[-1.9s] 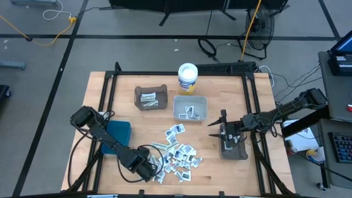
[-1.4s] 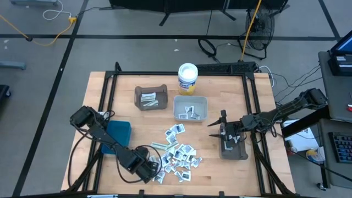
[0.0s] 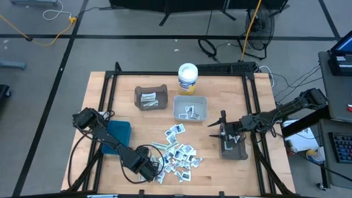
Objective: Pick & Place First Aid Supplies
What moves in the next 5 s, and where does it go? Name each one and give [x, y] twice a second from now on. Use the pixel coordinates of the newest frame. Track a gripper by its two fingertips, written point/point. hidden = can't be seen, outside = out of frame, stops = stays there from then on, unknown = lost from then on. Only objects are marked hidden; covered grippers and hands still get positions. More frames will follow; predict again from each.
long wrapped adhesive bandage: [143, 174] [142, 174] [143, 173] [144, 171] [144, 170] [145, 170] hidden hidden hidden [148, 98] [148, 99]
robot's left gripper: [140, 166]/[146, 167] [141, 165]/[146, 167] [142, 163]/[147, 164] [142, 162]/[147, 164] [142, 163]/[146, 165] [142, 158]/[147, 160] [142, 139]/[147, 142] [147, 114]/[152, 118] [148, 94]/[151, 98] [152, 86]/[154, 91] [150, 90]/[152, 95]

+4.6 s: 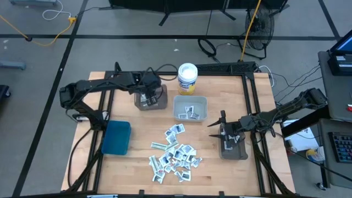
robot's left gripper: [152, 86]/[154, 91] [150, 91]/[151, 96] [151, 96]/[151, 100] [151, 93]/[151, 98] [151, 92]/[151, 99] [145, 85]/[147, 93] [146, 86]/[150, 95] [146, 117]/[148, 127] [150, 134]/[150, 145] [146, 138]/[146, 148] [146, 139]/[145, 150]
robot's right gripper: [209, 135]/[208, 127] [209, 135]/[208, 127] [209, 135]/[208, 127] [209, 135]/[208, 127] [209, 135]/[208, 127] [209, 135]/[208, 127] [209, 136]/[208, 127] [209, 140]/[206, 132] [195, 152]/[191, 143] [187, 155]/[184, 148] [189, 154]/[186, 147]

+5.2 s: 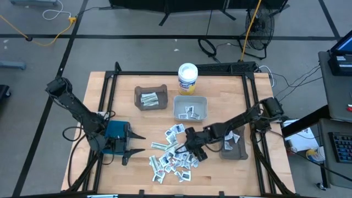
square white wipe packet: [188, 149] [188, 149] [188, 149] [187, 150] [185, 150] [184, 150] [184, 148] [188, 148] [192, 148] [194, 138] [191, 112]
robot's right gripper: [189, 153]/[185, 145] [188, 152]/[185, 142] [188, 152]/[186, 142] [189, 149]/[188, 140] [188, 149]/[187, 142] [187, 148]/[186, 142] [187, 148]/[186, 142] [188, 151]/[185, 145] [195, 153]/[191, 146] [197, 142]/[194, 136] [191, 116]/[192, 109]

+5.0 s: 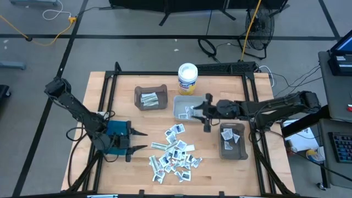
square white wipe packet: [191, 112] [188, 103] [185, 104] [188, 108] stops
robot's left gripper: [148, 136]/[148, 146] [149, 134]/[149, 144] [150, 132]/[151, 142] [151, 133]/[150, 143] [151, 133]/[150, 143] [151, 133]/[151, 143] [154, 132]/[154, 142] [161, 136]/[161, 145] [162, 140]/[161, 149] stops
robot's right gripper: [191, 116]/[192, 109] [189, 107]/[190, 102] [186, 107]/[188, 101] [189, 111]/[191, 106] [190, 111]/[191, 105] [193, 110]/[194, 101] [200, 130]/[197, 120] [210, 142]/[206, 131] [215, 147]/[210, 137] stops

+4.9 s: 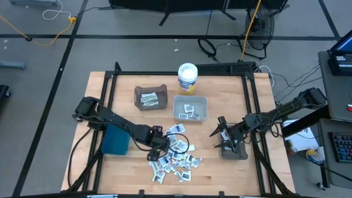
robot's left gripper: [161, 140]/[159, 151] [158, 141]/[156, 151] [156, 143]/[154, 150] [155, 144]/[154, 149] [154, 144]/[154, 149] [151, 142]/[151, 146] [151, 138]/[151, 142] [149, 119]/[150, 123] [147, 101]/[147, 105] [148, 89]/[148, 93] [146, 91]/[147, 95]

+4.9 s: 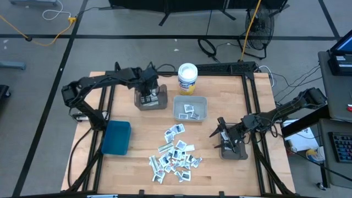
robot's left gripper: [147, 89]/[148, 93] [146, 93]/[146, 96] [147, 92]/[148, 95] [147, 91]/[148, 96] [146, 87]/[147, 93] [149, 99]/[149, 104] [152, 123]/[152, 129] [153, 138]/[153, 143] [151, 140]/[150, 145] [148, 146]/[147, 151] [148, 146]/[147, 151]
robot's right gripper: [215, 148]/[210, 138] [215, 148]/[210, 138] [215, 148]/[210, 138] [215, 148]/[210, 138] [214, 148]/[210, 138] [214, 147]/[210, 138] [214, 147]/[210, 137] [212, 147]/[208, 137] [194, 151]/[189, 141] [181, 157]/[176, 148] [176, 160]/[173, 149]

